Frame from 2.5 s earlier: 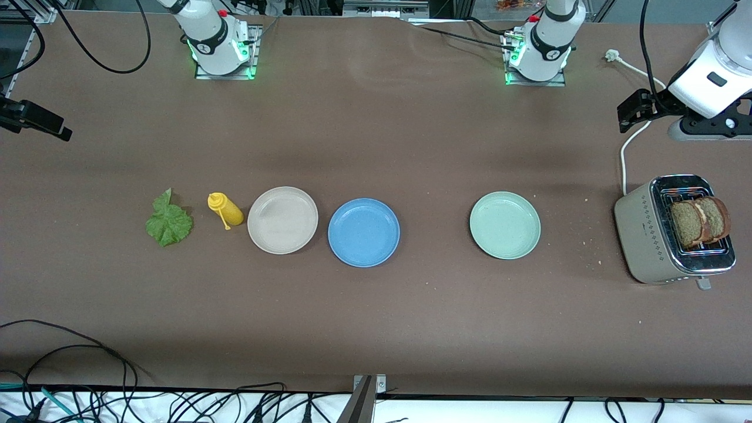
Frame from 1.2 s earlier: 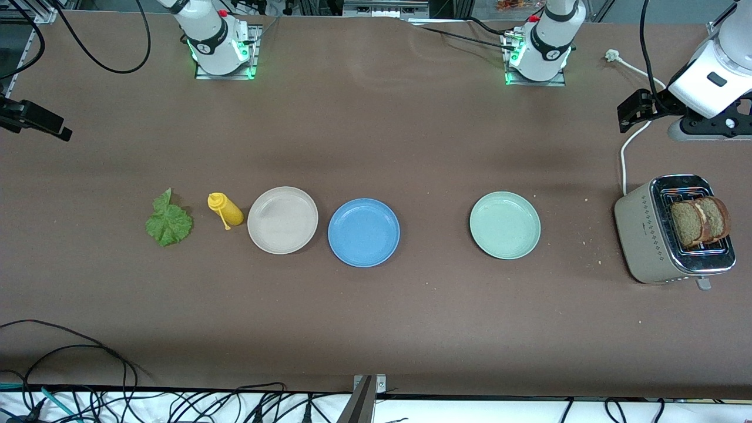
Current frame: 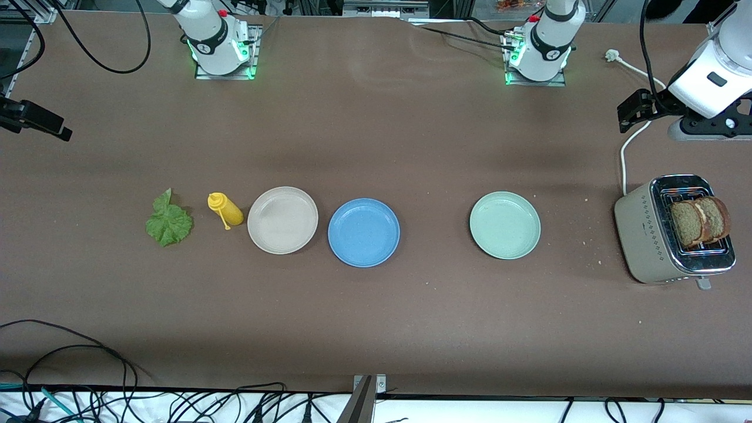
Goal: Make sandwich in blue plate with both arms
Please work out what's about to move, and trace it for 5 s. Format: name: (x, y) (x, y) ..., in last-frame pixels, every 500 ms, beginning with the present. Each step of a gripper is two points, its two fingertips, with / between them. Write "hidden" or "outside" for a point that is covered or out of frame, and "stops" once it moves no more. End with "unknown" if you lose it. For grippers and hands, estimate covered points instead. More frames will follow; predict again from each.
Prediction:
slice of brown bread: (687, 223) (687, 223) (687, 223) (687, 223) (687, 223) (687, 223) (687, 223) (692, 220) (701, 212) (686, 208) (655, 207)
robot's left gripper: (625, 126)/(676, 126) (623, 127)/(674, 127) (660, 152)/(707, 153) (691, 181)/(733, 183) (680, 206)/(720, 208) (682, 213)/(721, 214) (680, 215)/(712, 216) (692, 217)/(702, 218) (714, 210)/(719, 211) (750, 175)/outside (741, 177)/(745, 177)

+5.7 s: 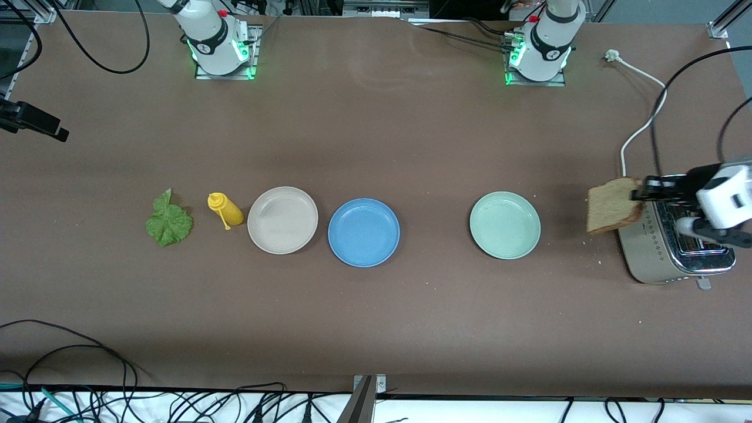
slice of brown bread: (615, 204) (520, 210) (467, 218) (412, 227) (393, 226) (373, 226) (357, 226) (355, 227) (355, 228) (365, 232) (367, 233)
robot's left gripper: (634, 194)/(637, 195) (537, 200)/(539, 201) (477, 210)/(479, 211) (427, 219)/(429, 220) (398, 222)/(401, 222) (379, 217)/(381, 217) (366, 217)/(368, 217) (361, 219)/(363, 219) (360, 221)/(370, 221) (382, 243)/(406, 240) (433, 265)/(454, 258)

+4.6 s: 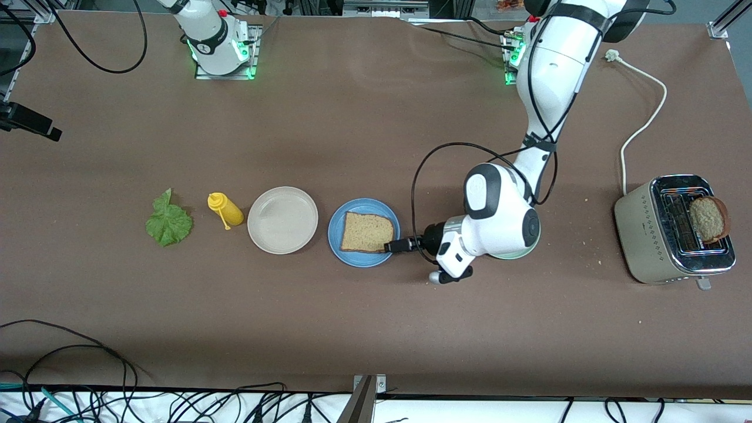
green lettuce leaf: (168, 221) (168, 221) (168, 221) (168, 221) (168, 221) (166, 222) (165, 222) (166, 219) (178, 216) (255, 209) (333, 221)
robot's left gripper: (386, 246)/(409, 243) (445, 268)/(465, 259) (522, 240)/(544, 234) (589, 186)/(625, 186) (658, 134)/(706, 130) (669, 121)/(720, 117) (665, 123)/(715, 119) (661, 128)/(712, 125) stops
robot's right gripper: (13, 127)/(57, 136) (21, 131)/(65, 139) (73, 166)/(113, 163) (118, 201)/(150, 195) (131, 214)/(162, 207) (145, 217)/(171, 211) (157, 217)/(162, 215) (145, 216)/(149, 214) (163, 203)/(168, 202) (243, 188)/(248, 187) (324, 204)/(329, 204)

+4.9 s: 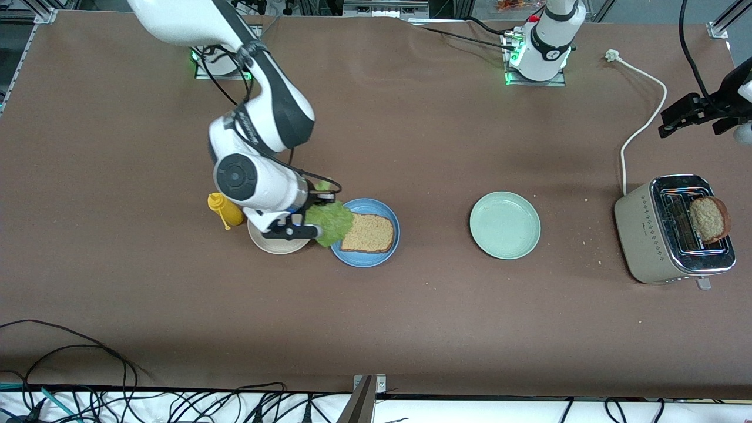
green lettuce leaf: (328, 219) (358, 232) stops
robot's right gripper: (315, 200)/(320, 200) (351, 217)/(356, 217) (352, 218)/(366, 217) (336, 214)/(369, 210) (277, 191)/(316, 188) (184, 144)/(229, 149) (145, 150)/(188, 155) (111, 141)/(154, 141) (84, 132)/(128, 134) (95, 148)/(134, 142) (116, 188)/(141, 169)

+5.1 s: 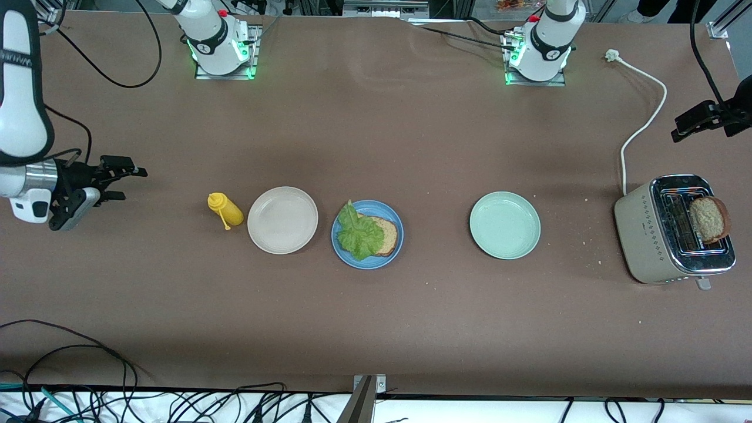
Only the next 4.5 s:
yellow mustard bottle: (226, 209) (226, 209) (226, 209) (226, 209) (227, 209) (229, 212) (231, 216) (242, 219) (265, 219) (287, 220)
robot's right gripper: (124, 195)/(144, 173) (162, 213)/(169, 184) (200, 218)/(199, 186) (216, 221)/(214, 189) (227, 215)/(225, 194) (219, 210)/(218, 203) (221, 213)/(221, 212) (245, 223)/(245, 221) (274, 222)/(275, 221) (293, 219)/(293, 218)

